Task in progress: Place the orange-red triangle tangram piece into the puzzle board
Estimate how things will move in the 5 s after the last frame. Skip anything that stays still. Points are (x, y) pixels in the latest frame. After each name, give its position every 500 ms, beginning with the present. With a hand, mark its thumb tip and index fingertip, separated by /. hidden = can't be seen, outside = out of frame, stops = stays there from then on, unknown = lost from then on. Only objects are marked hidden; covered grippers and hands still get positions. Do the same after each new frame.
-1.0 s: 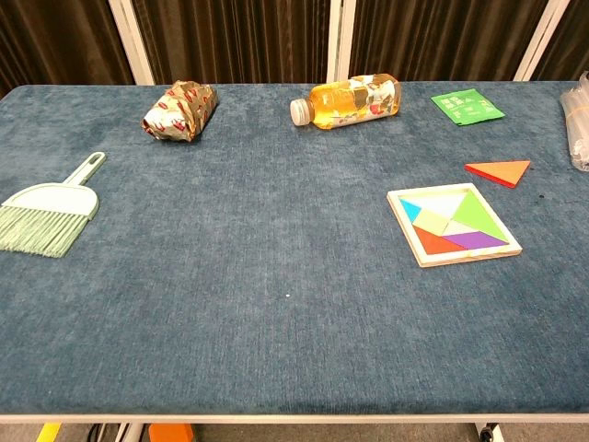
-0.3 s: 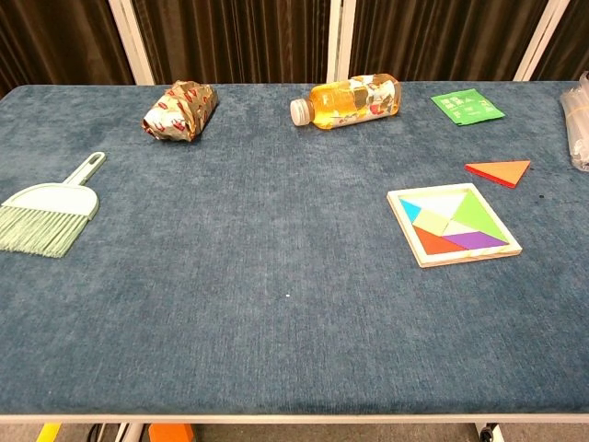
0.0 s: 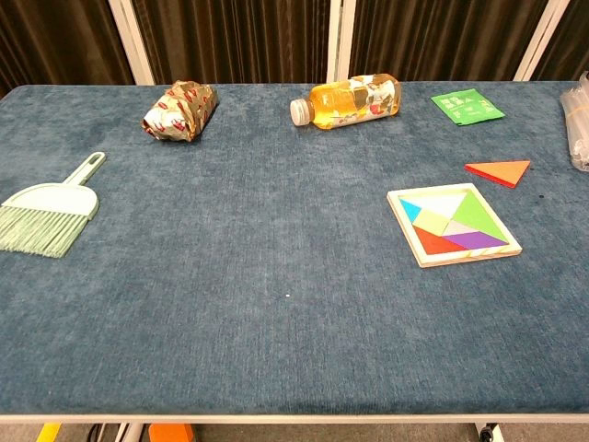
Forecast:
orange-red triangle tangram piece: (502, 172) (502, 172) (502, 172) (502, 172) (503, 173) (505, 173) (481, 169) (446, 182) (437, 196) stops
five-fingered robot hand: outside (561, 192)/(506, 122) (529, 198)/(480, 134) (516, 195)/(480, 153) (517, 193)/(491, 163) (517, 190)/(494, 163) (495, 187)/(470, 159) (461, 202)/(434, 172) (449, 215)/(424, 185) stops

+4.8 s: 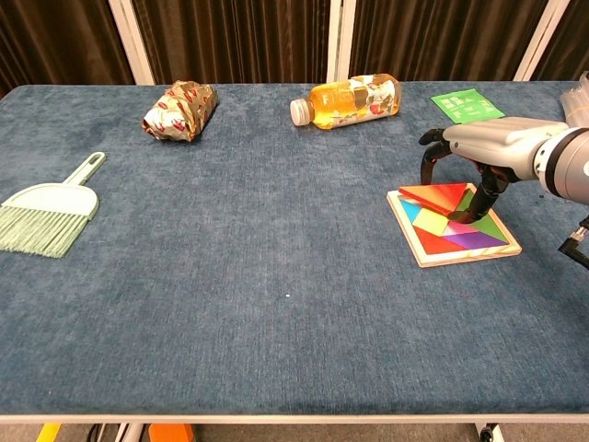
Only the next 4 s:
five-fingered robot hand: (448, 216)/(426, 185) (450, 219)/(428, 187) (452, 220)/(428, 187) (452, 220)/(427, 187) (451, 218)/(421, 181) (435, 198)/(394, 134) (420, 206)/(380, 134) (429, 207)/(389, 134) (465, 190)/(422, 107)

